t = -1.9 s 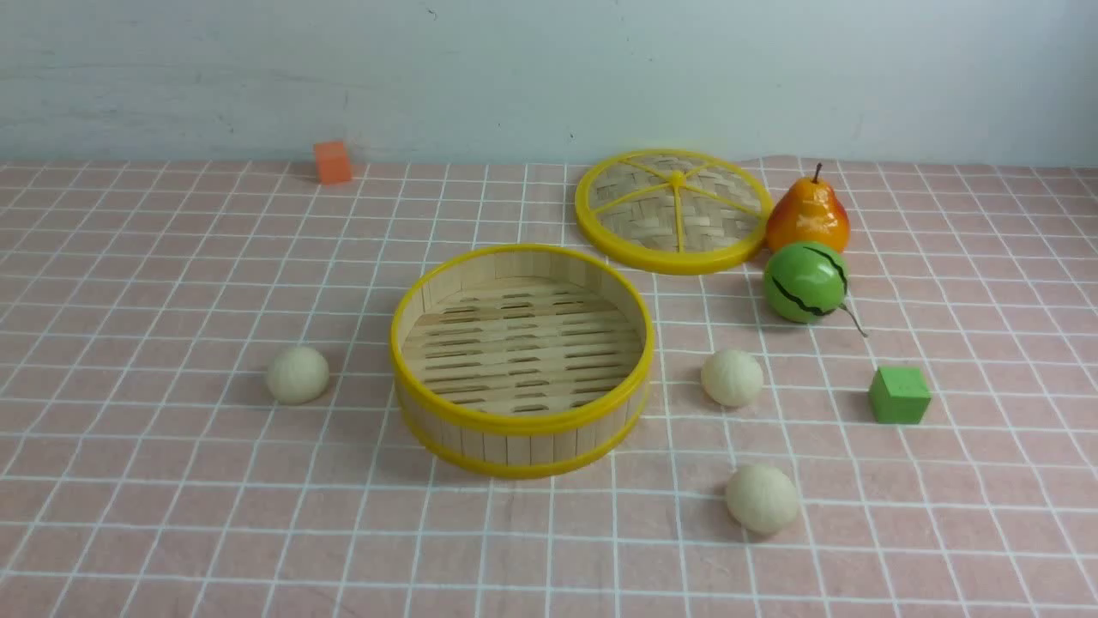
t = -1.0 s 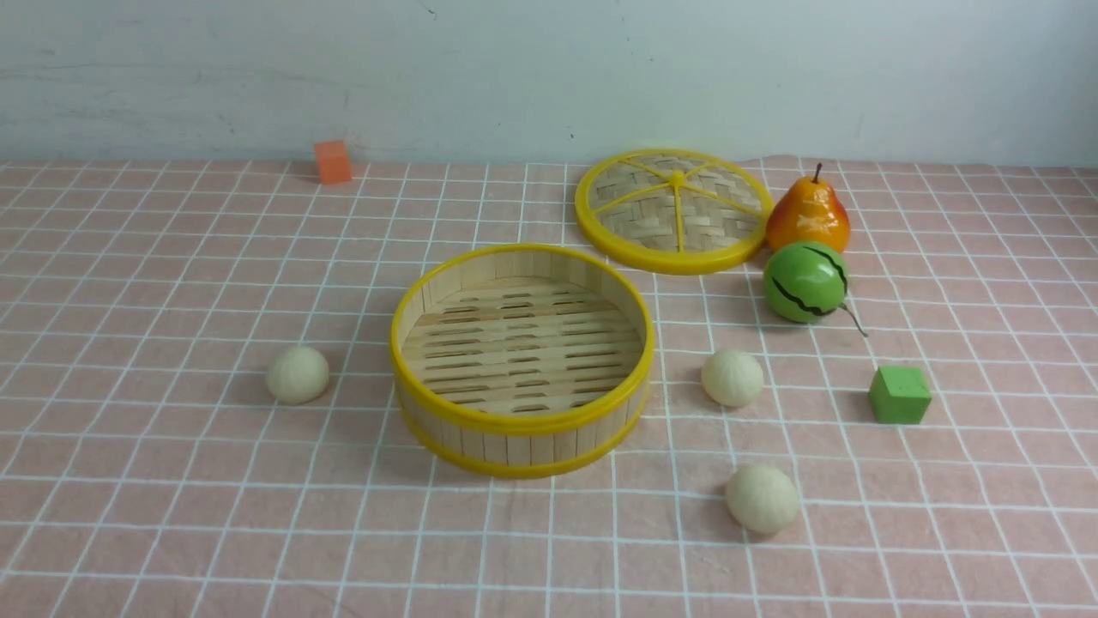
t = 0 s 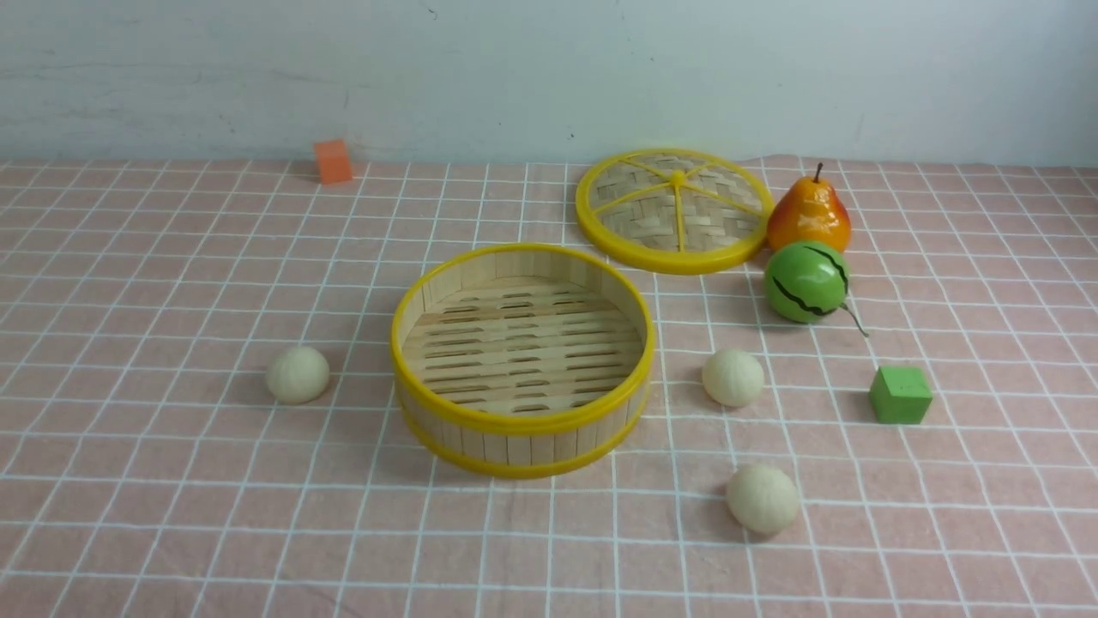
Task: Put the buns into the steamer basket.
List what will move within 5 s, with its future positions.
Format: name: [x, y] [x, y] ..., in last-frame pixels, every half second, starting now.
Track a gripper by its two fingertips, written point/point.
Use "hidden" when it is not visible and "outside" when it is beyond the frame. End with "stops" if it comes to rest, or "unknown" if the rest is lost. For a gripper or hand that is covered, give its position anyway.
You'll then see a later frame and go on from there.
white bun: [297, 374] [297, 374] [297, 374] [297, 374] [297, 374] [355, 283] [413, 274] [450, 341] stops
white bun: [733, 376] [733, 376] [733, 376] [733, 376] [733, 376] [733, 376] [733, 376] [733, 376] [733, 376] [735, 377] [668, 324]
robot's left gripper: outside outside [95, 274]/[95, 274] [289, 293]/[299, 293] [281, 361]/[340, 359] [306, 357]/[307, 357] [455, 276]/[456, 276] [436, 325]/[493, 339] [306, 146]/[367, 152] [54, 478]/[54, 478] outside
robot's right gripper: outside outside [1091, 500]/[1094, 500] [960, 508]/[963, 507] [952, 505]/[955, 504] [942, 503]/[946, 502] [940, 497]/[943, 496] [935, 507]/[940, 506] [787, 378]/[853, 368] [703, 359]/[757, 339] [732, 365]/[736, 364]

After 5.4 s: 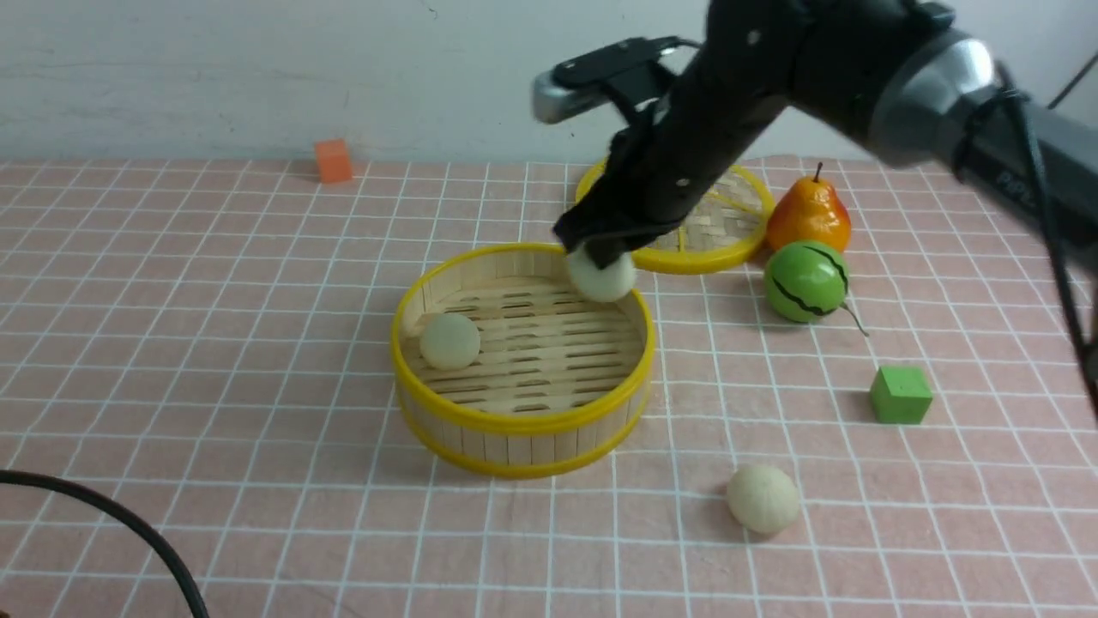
white bun: [600, 270] [511, 357] [508, 357] [508, 357] [508, 357] [508, 357] [508, 357] [509, 357] [512, 355] [521, 350] [530, 358]
white bun: [762, 498] [762, 498] [762, 498] [762, 499] [762, 500] [669, 428] [595, 369] stops
robot's right gripper: [603, 254]/[607, 252] [493, 357]/[522, 333] [539, 231]/[605, 184] [750, 484]/[809, 456] [755, 502]/[769, 495] [601, 288]/[605, 287] [561, 385]/[616, 353] [508, 298]/[552, 280] [491, 363]/[528, 350] [528, 336]/[531, 334] [513, 367]/[537, 349]

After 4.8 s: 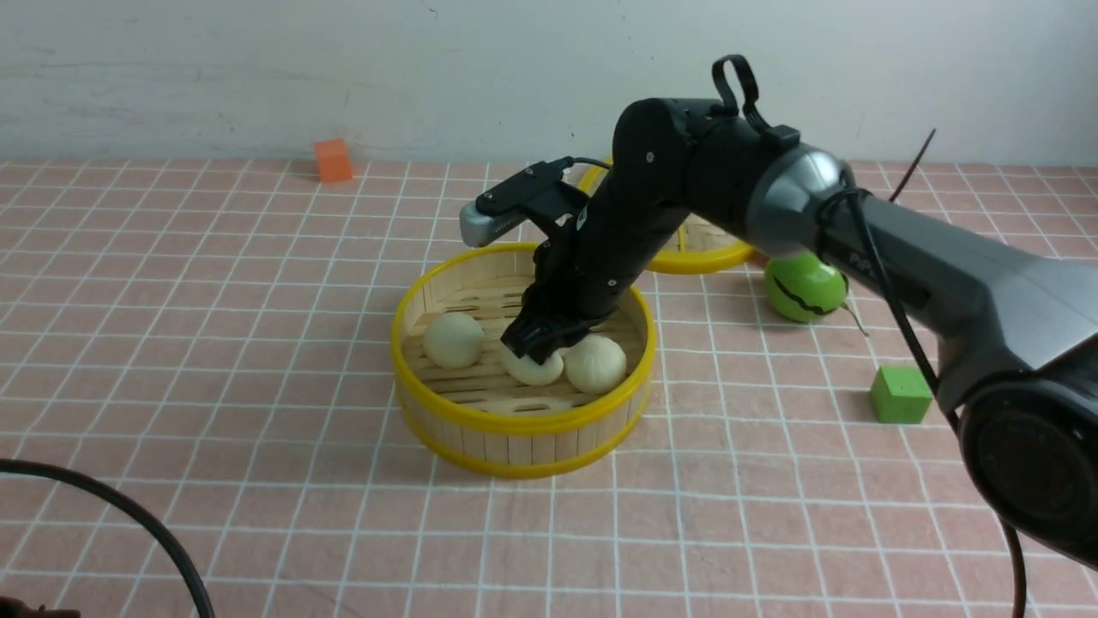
robot's right gripper: [531, 350]/[536, 346] [503, 340]/[554, 309] [868, 119]/[879, 112] [984, 454]/[985, 453] [1069, 590]/[1072, 588] outside outside stops

